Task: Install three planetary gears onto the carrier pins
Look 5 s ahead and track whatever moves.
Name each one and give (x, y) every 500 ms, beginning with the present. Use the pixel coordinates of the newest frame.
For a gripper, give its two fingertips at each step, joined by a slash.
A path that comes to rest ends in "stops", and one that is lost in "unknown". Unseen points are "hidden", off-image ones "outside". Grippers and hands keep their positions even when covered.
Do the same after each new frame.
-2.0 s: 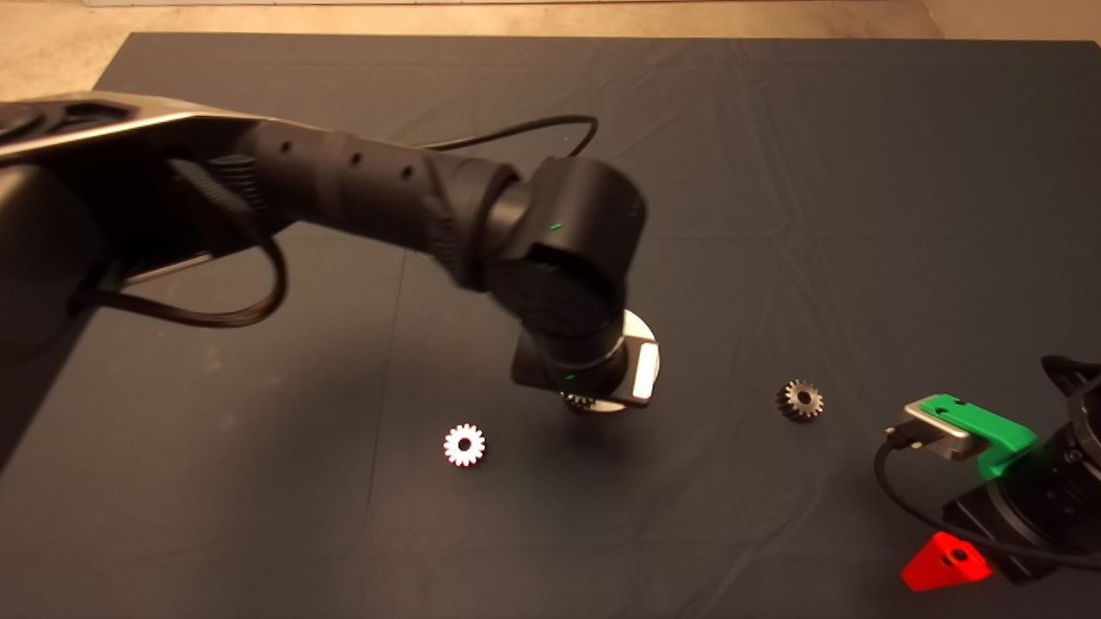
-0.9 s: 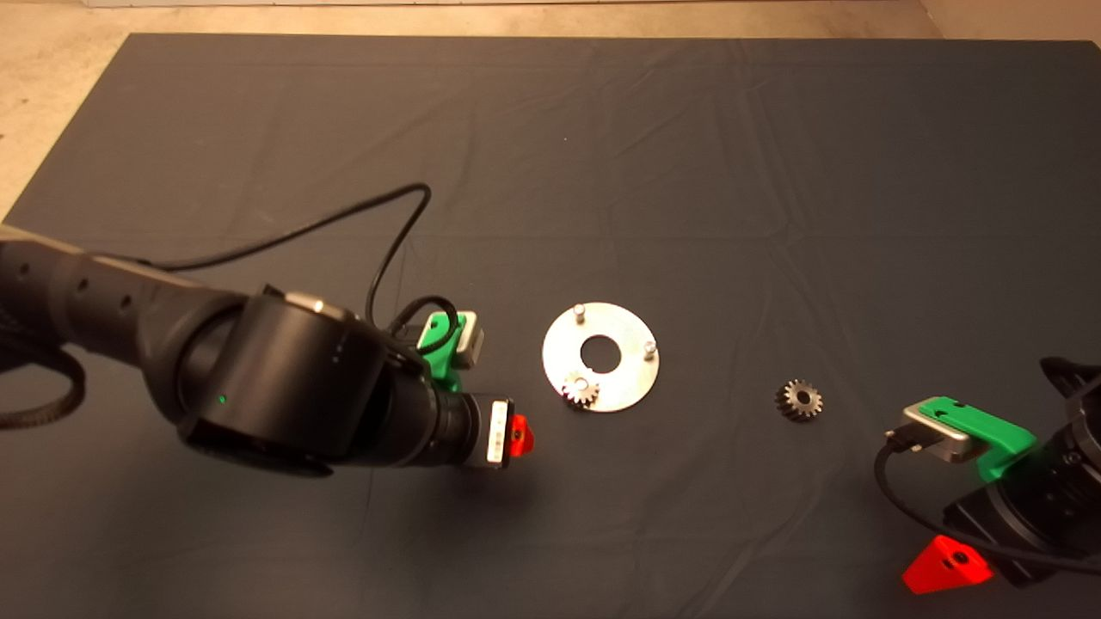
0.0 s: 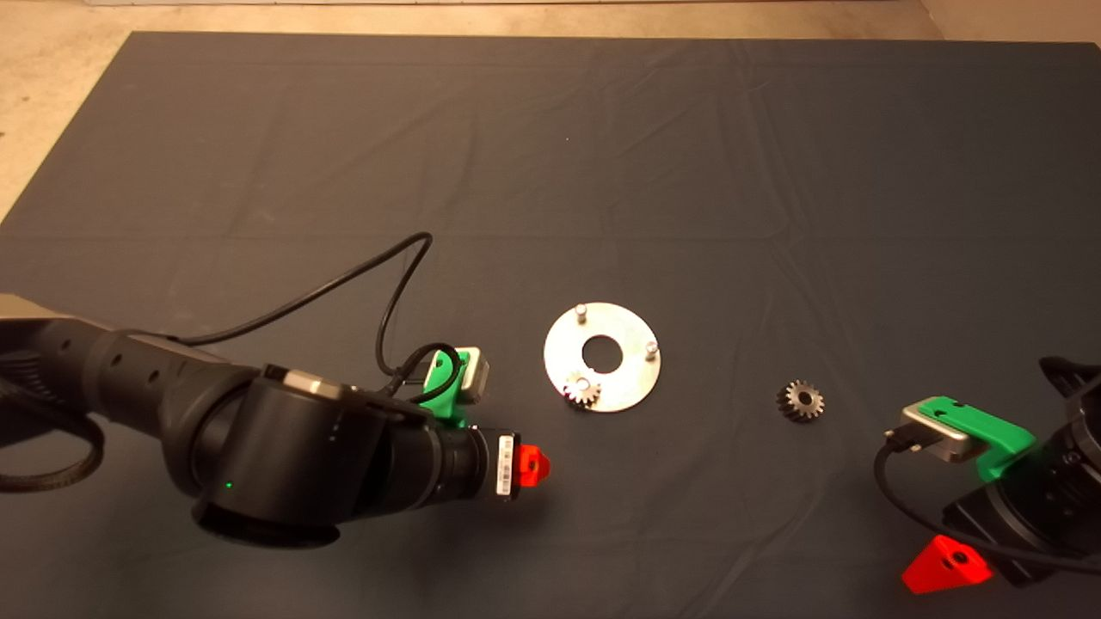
robot's left gripper: (450, 465)/(537, 464) (437, 458)/(522, 458) (420, 453)/(504, 460) (421, 452)/(502, 471) (427, 453)/(505, 473) (432, 444)/(509, 464) (434, 438)/(508, 457) (434, 437)/(502, 455) (438, 434)/(496, 449) (440, 436)/(492, 450) (440, 437)/(484, 449)
robot's right gripper: (919, 585)/(998, 545) (919, 585)/(998, 545) (919, 585)/(997, 545) (919, 585)/(998, 545) (919, 585)/(998, 545) (927, 597)/(1006, 555) (931, 604)/(1010, 562) stops

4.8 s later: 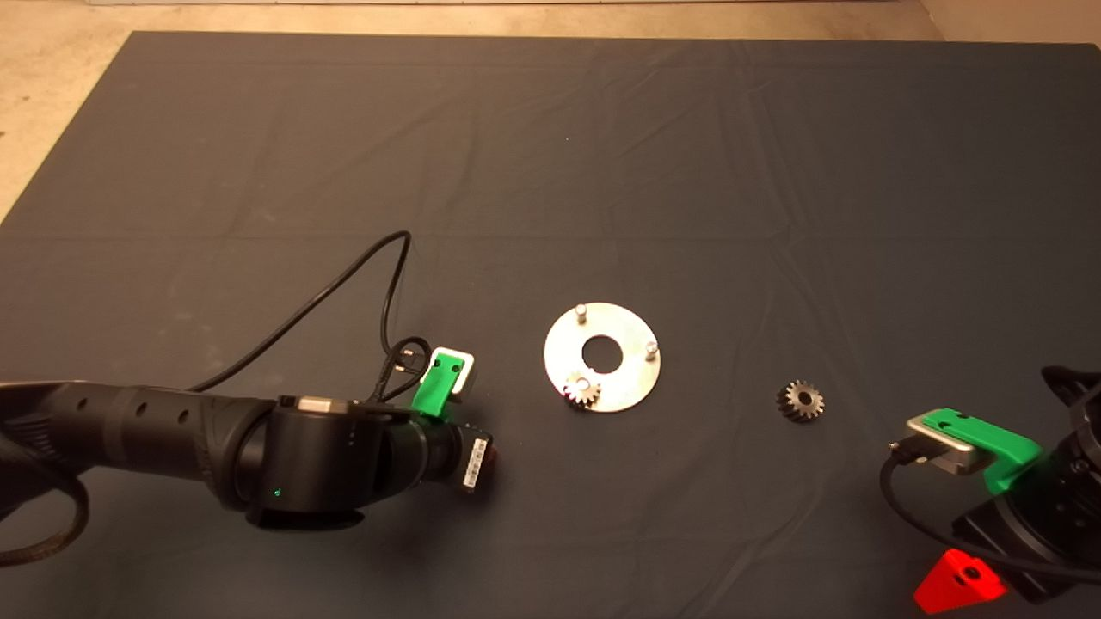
robot's left gripper: (441, 437)/(486, 449) (442, 438)/(481, 448) (447, 441)/(478, 449) (449, 443)/(477, 451) (450, 448)/(476, 455) (460, 437)/(485, 445) (461, 397)/(485, 408) (489, 360)/(513, 372) (528, 319)/(552, 329) (544, 298)/(570, 305) (539, 301)/(566, 305)

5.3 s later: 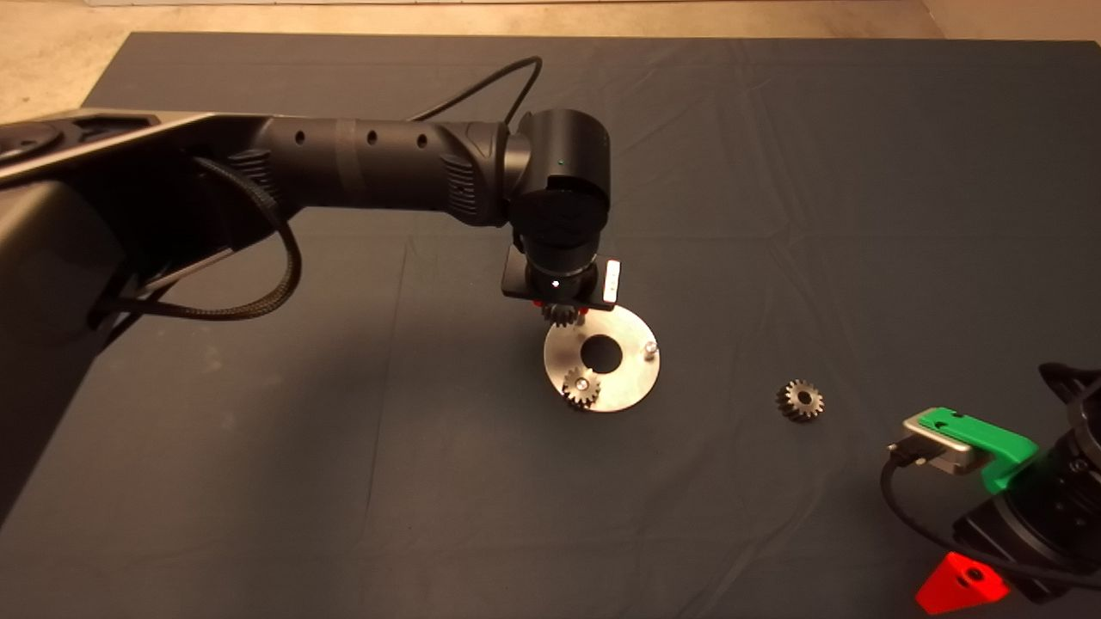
silver metal gear: (561, 309) (567, 306) (569, 303) (586, 304) (588, 306) (587, 306) (582, 300) (577, 295) (572, 299) (572, 303) (578, 305)
robot's left gripper: (551, 306)/(577, 309) (556, 304)/(583, 306) (559, 300)/(586, 301) (576, 299)/(602, 303) (579, 298)/(605, 304) (579, 300)/(604, 306) (577, 292)/(601, 299) (571, 286)/(596, 294) (571, 286)/(595, 294) (560, 296)/(584, 303) (575, 300)/(599, 307)

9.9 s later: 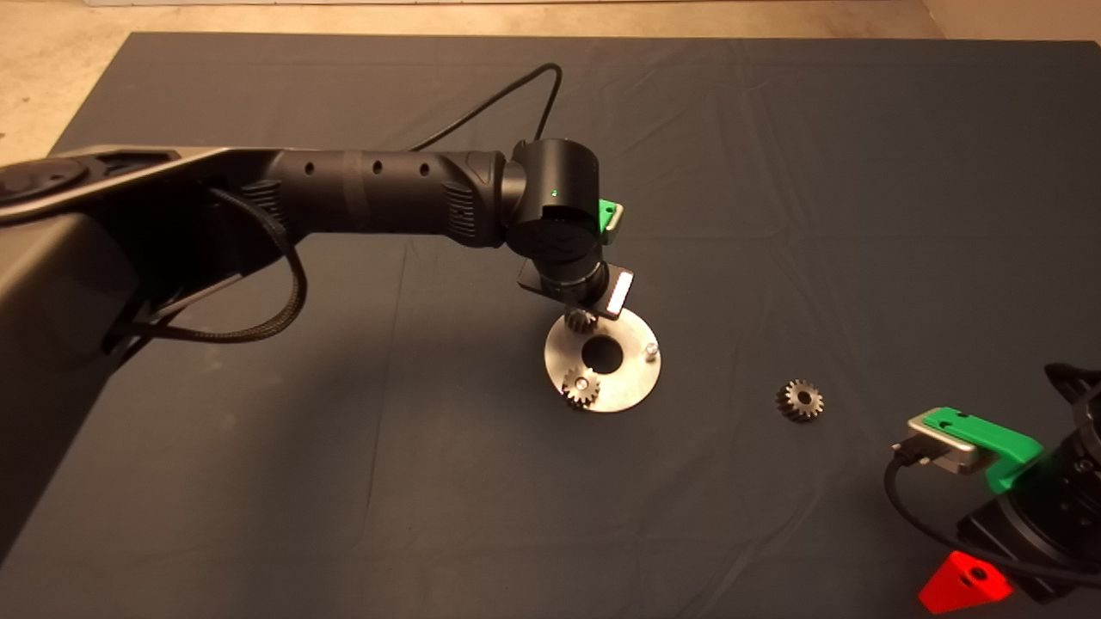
robot's left gripper: (566, 300)/(602, 311) (473, 275)/(523, 285) (361, 441)/(437, 448) (293, 525)/(385, 524) (282, 533)/(375, 529) (279, 537)/(374, 533) stops
robot's right gripper: (937, 605)/(1011, 558) (939, 603)/(1005, 549) (887, 458)/(926, 410) (867, 415)/(897, 365) (861, 405)/(886, 349) (857, 430)/(874, 365) (855, 439)/(869, 375) (837, 434)/(852, 372) (807, 435)/(819, 376) (800, 432)/(814, 374) (803, 427)/(815, 376)

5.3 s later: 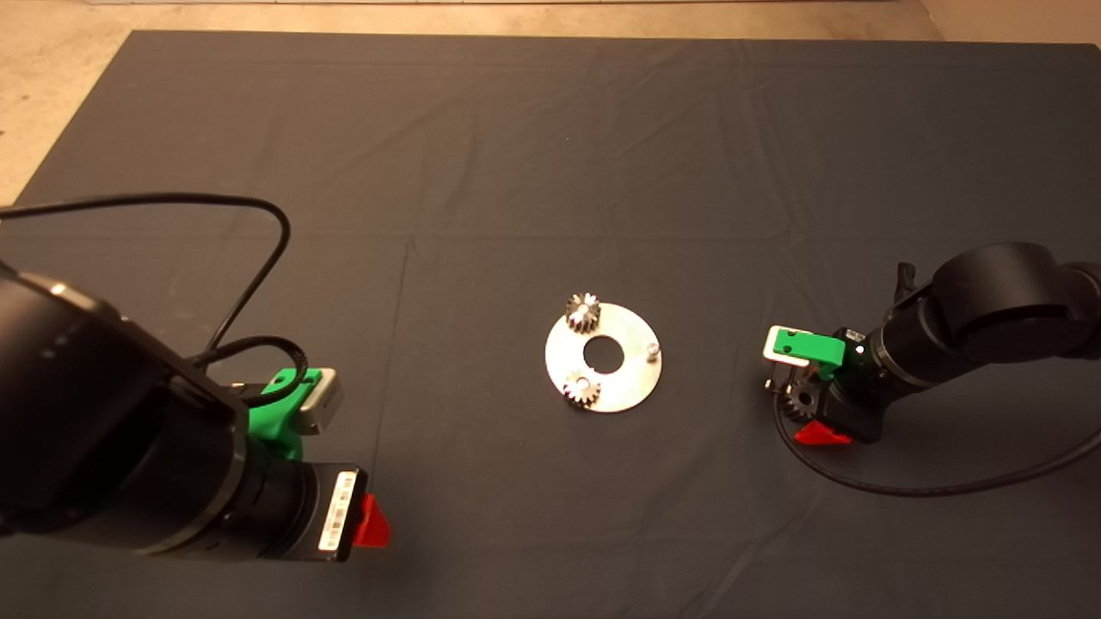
silver metal gear: (802, 401) (802, 401) (801, 399) (800, 396) (800, 395) (799, 394) (785, 380) (754, 360) (726, 354) (697, 347) (683, 339)
robot's right gripper: (802, 433)/(814, 383) (802, 425)/(812, 382) (801, 418)/(810, 382) (802, 415)/(810, 386) (803, 414)/(810, 387) (803, 415)/(809, 390) (798, 384)/(806, 358) (752, 380)/(760, 352) (729, 377)/(738, 350) (712, 360)/(722, 335) (685, 354)/(696, 329)

